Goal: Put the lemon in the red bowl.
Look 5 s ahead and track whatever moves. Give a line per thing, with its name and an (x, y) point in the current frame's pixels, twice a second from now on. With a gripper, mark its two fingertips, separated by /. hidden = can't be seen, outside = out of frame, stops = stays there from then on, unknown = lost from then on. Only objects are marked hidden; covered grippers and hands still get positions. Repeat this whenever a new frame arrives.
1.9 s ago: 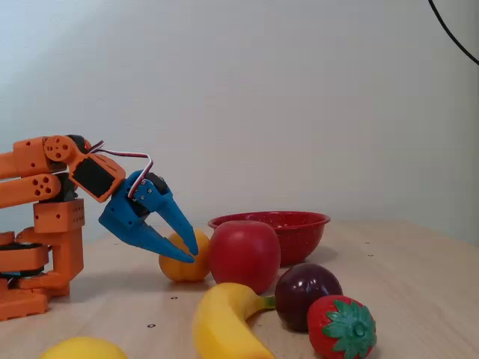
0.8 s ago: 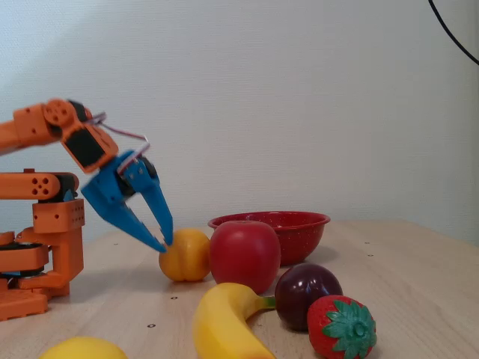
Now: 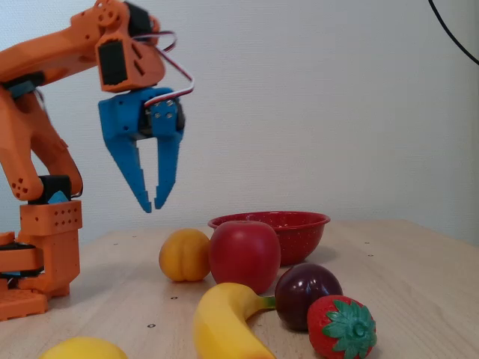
blue gripper: (149, 212)/(158, 208) (132, 209)/(142, 206) (90, 241)/(103, 237) (34, 289)/(48, 285) (4, 307)/(109, 287) (0, 334)/(189, 253) (1, 356)/(209, 256) (4, 358)/(206, 322) (4, 358)/(210, 325) (4, 358)/(215, 337) (4, 358)/(205, 349)

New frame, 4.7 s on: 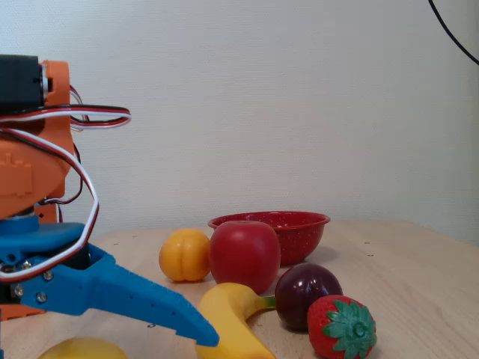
yellow lemon: (82, 358) (82, 358) (81, 358) (72, 358) (67, 333) (125, 208) (194, 122) (232, 139) (259, 189) (271, 217) (277, 236)
blue gripper: (4, 358)/(217, 343) (4, 358)/(197, 353) (4, 358)/(175, 358) (5, 358)/(152, 358) (6, 338)/(144, 341) (81, 232)/(190, 219) (171, 152)/(238, 122) (219, 165)/(263, 131) (253, 212)/(281, 177) (257, 221)/(284, 187) (257, 201)/(281, 174)

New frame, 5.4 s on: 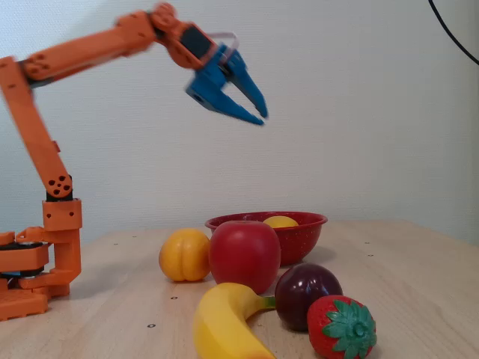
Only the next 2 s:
blue gripper: (263, 123)/(266, 117) (206, 166)/(210, 157) (204, 242)/(207, 233) (196, 258)/(200, 249) (191, 264)/(195, 256)

